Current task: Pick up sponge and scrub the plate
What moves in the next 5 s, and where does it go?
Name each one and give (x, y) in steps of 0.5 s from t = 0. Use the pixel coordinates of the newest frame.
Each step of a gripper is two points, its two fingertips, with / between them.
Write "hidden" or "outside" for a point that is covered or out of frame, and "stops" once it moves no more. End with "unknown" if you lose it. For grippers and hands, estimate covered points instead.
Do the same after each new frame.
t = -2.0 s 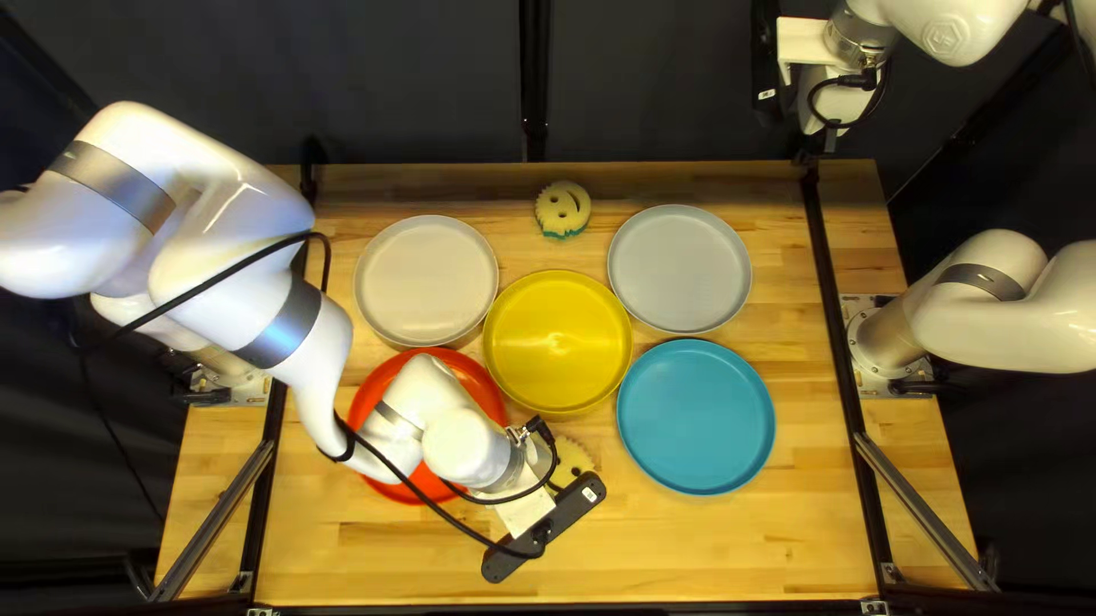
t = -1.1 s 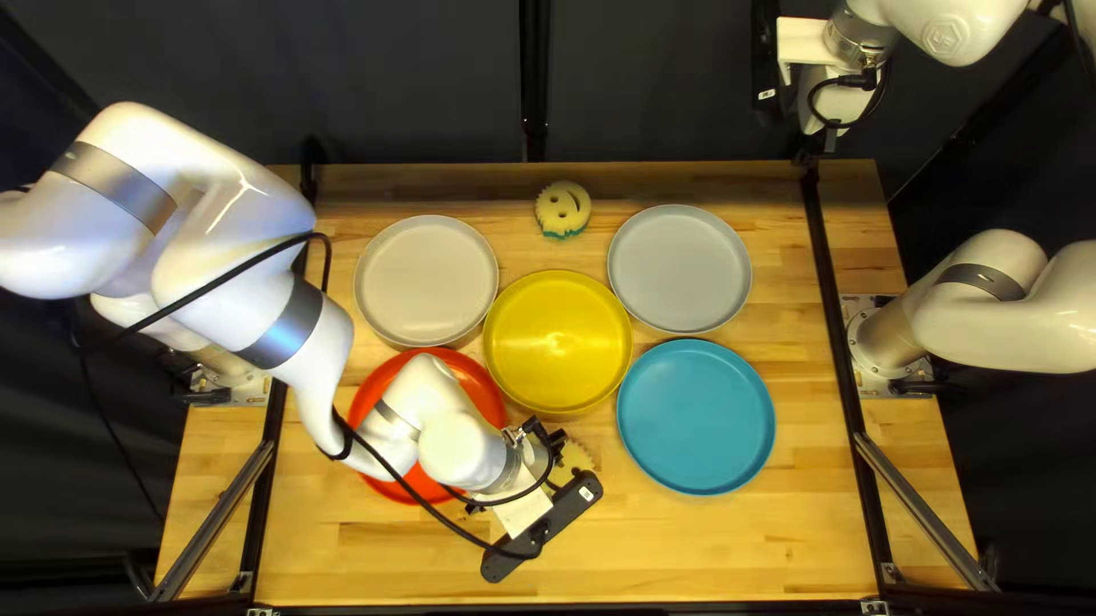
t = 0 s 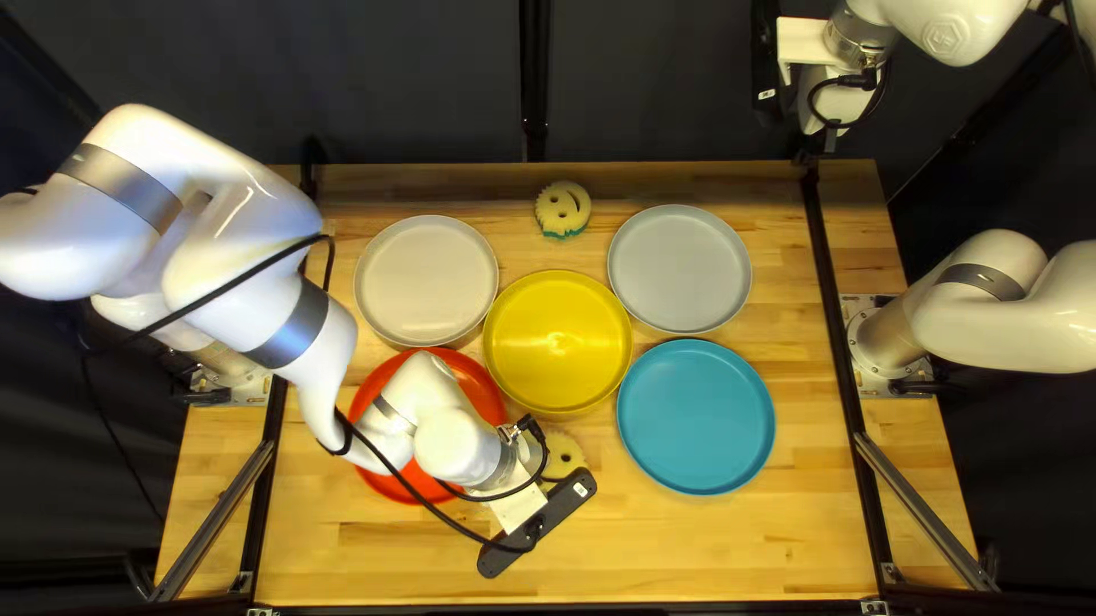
yellow and blue smiley sponge: (557, 460) (520, 455) (494, 446) (469, 438) (463, 440) (450, 445) (450, 433) (446, 418) (430, 441) (412, 431) (397, 413)
robot's left gripper: (529, 477)/(529, 477) (492, 471)/(492, 471) (442, 465)/(442, 465) (445, 458)/(445, 458) (437, 456)/(437, 456) (422, 468)/(422, 468) (436, 448)/(436, 448) (425, 424)/(425, 424) (406, 470)/(406, 470) (390, 454)/(390, 454) (367, 428)/(367, 428)

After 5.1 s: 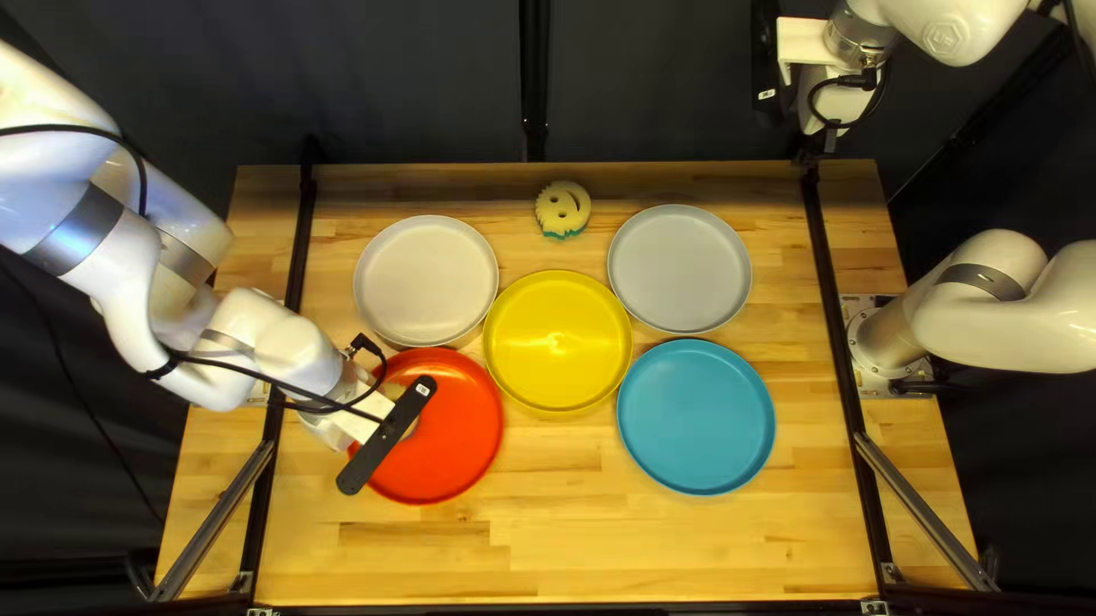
yellow and blue smiley sponge: (394, 409) (402, 408) (410, 406) (417, 415) (422, 435) (430, 430) (441, 398) (444, 437) (450, 427) stops
robot's left gripper: (366, 430)/(366, 430) (394, 472)/(394, 472) (392, 458)/(392, 458) (396, 422)/(396, 422) (402, 472)/(402, 472) (403, 449)/(403, 449) (419, 415)/(419, 415) (421, 460)/(421, 460) (426, 454)/(426, 454) (439, 435)/(439, 435) (414, 476)/(414, 476)

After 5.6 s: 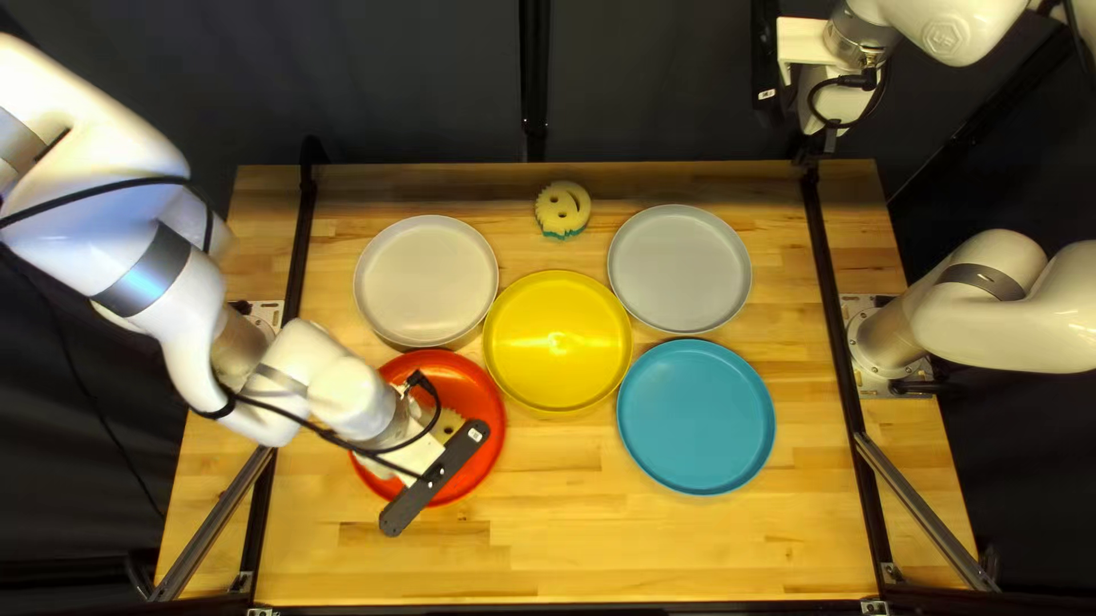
yellow and blue smiley sponge: (438, 433) (442, 407) (440, 433) (429, 444) (402, 425) (411, 443) (422, 443) (422, 444) (422, 448) (426, 446) (445, 431)
robot's left gripper: (416, 455)/(416, 455) (422, 427)/(422, 427) (416, 466)/(416, 466) (406, 466)/(406, 466) (377, 447)/(377, 447) (386, 467)/(386, 467) (402, 474)/(402, 474) (404, 424)/(404, 424) (407, 446)/(407, 446) (401, 467)/(401, 467) (433, 438)/(433, 438)

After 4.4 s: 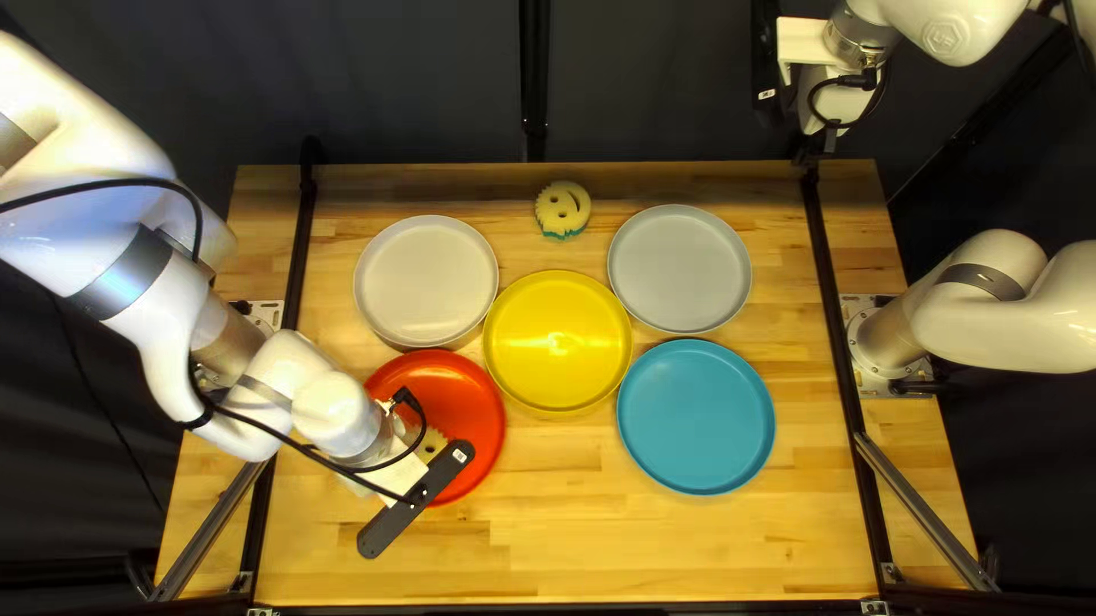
yellow and blue smiley sponge: (421, 450) (439, 435) (440, 432) (416, 448) (443, 428) (437, 428) (424, 432) (414, 428) (417, 423) (439, 438) (447, 410)
robot's left gripper: (395, 473)/(395, 473) (426, 444)/(426, 444) (415, 453)/(415, 453) (384, 475)/(384, 475) (419, 451)/(419, 451) (426, 439)/(426, 439) (392, 468)/(392, 468) (391, 441)/(391, 441) (396, 445)/(396, 445) (420, 466)/(420, 466) (427, 426)/(427, 426)

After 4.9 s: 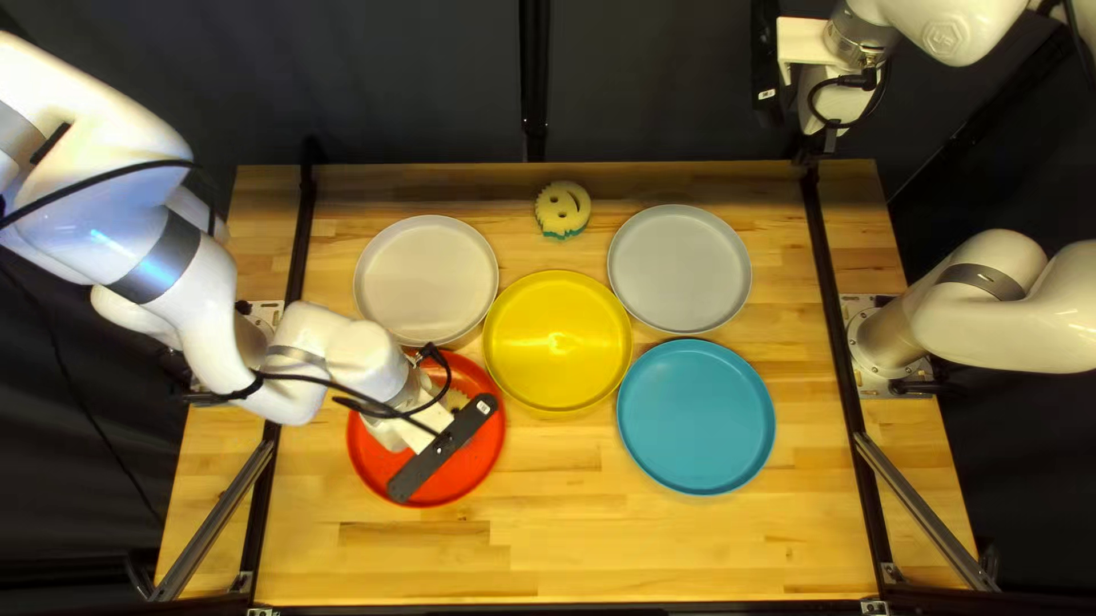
yellow and blue smiley sponge: (444, 414) (451, 407) (433, 426) (436, 378) (420, 313) (424, 303) (420, 305) (426, 305) (440, 299) (428, 297) (427, 293)
robot's left gripper: (422, 436)/(422, 436) (433, 427)/(433, 427) (408, 450)/(408, 450) (419, 402)/(419, 402) (401, 321)/(401, 321) (400, 312)/(400, 312) (391, 314)/(391, 314) (407, 311)/(407, 311) (436, 304)/(436, 304) (395, 309)/(395, 309) (404, 304)/(404, 304)

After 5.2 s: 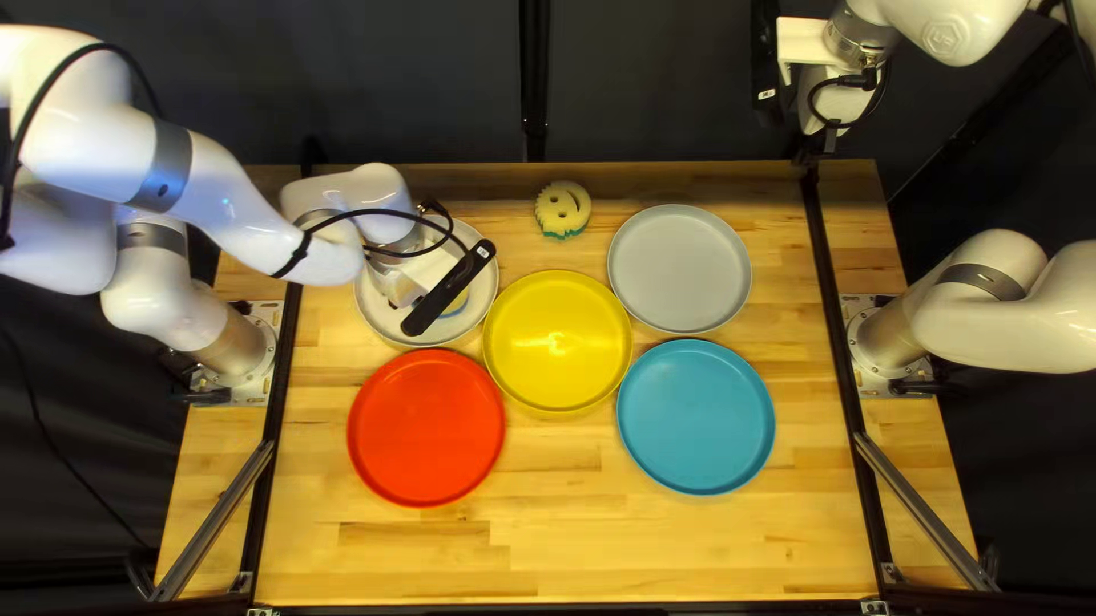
yellow and blue smiley sponge: (444, 289) (432, 287) (409, 289) (424, 290) (428, 288) (432, 290) (436, 292) (438, 294) (442, 294) (447, 293) (453, 291)
robot's left gripper: (421, 301)/(421, 301) (413, 297)/(413, 297) (379, 300)/(379, 300) (399, 296)/(399, 296) (413, 298)/(413, 298) (405, 300)/(405, 300) (417, 297)/(417, 297) (418, 287)/(418, 287) (415, 308)/(415, 308) (420, 276)/(420, 276) (428, 282)/(428, 282)

